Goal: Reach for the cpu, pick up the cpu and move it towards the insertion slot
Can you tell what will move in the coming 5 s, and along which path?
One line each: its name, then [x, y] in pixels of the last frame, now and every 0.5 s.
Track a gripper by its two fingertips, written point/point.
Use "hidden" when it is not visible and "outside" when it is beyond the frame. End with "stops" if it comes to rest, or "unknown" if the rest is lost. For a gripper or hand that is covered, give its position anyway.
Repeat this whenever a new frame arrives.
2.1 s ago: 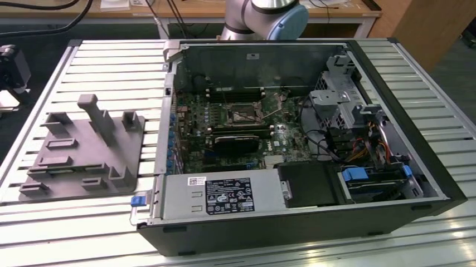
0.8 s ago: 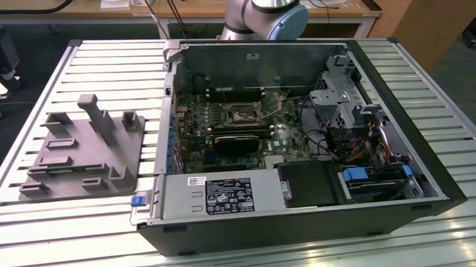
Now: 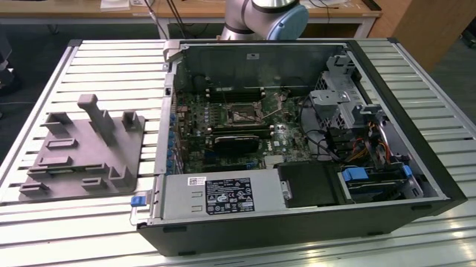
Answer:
silver CPU chip: hidden hidden hidden hidden hidden hidden hidden [0, 67] [1, 67] [7, 67] [13, 67]
gripper: [14, 81]/outside [10, 77]/outside [6, 71]/outside [4, 70]/outside [6, 69]/outside [12, 69]/outside [19, 69]/outside [25, 69]/outside [31, 69]/outside [37, 69]/[5, 70] [42, 69]/[10, 70]

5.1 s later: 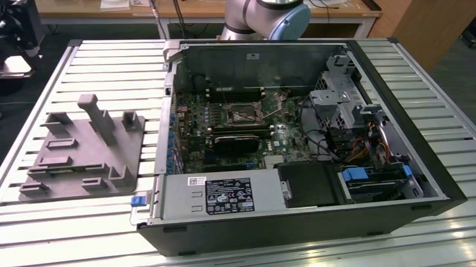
silver CPU chip: [14, 67] [20, 67] [26, 67] [35, 66] [43, 66] [52, 65] [62, 65] [75, 64] [85, 63] [97, 63] [112, 63]
gripper: [43, 68]/[11, 70] [49, 68]/[17, 70] [54, 68]/[23, 69] [62, 68]/[31, 69] [70, 68]/[39, 69] [79, 68]/[48, 69] [88, 67]/[57, 69] [99, 67]/[68, 68] [110, 67]/[80, 68] [122, 66]/[92, 68] [134, 66]/[105, 67]

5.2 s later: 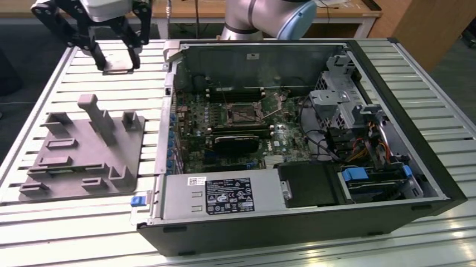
silver CPU chip: [118, 63] [130, 63] [143, 62] [157, 62] [171, 62] [185, 61] [199, 60] [213, 60] [226, 60] [234, 63] [239, 65]
gripper: [140, 66]/[111, 67] [153, 66]/[124, 67] [166, 65]/[137, 66] [179, 65]/[151, 66] [192, 65]/[164, 66] [205, 64]/[178, 65] [219, 64]/[192, 65] [232, 63]/[205, 64] [241, 63]/[215, 65] [249, 66]/[223, 67] [254, 68]/[229, 69]

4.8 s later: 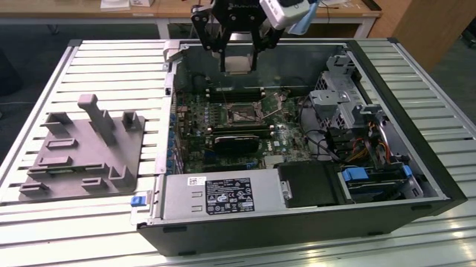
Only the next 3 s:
silver CPU chip: [238, 65] [242, 66] [245, 66] [249, 66] stops
gripper: [252, 68]/[227, 68] [256, 68]/[232, 69] [260, 69]/[236, 70] [262, 69]/[239, 69] [263, 68]/[240, 68] stops

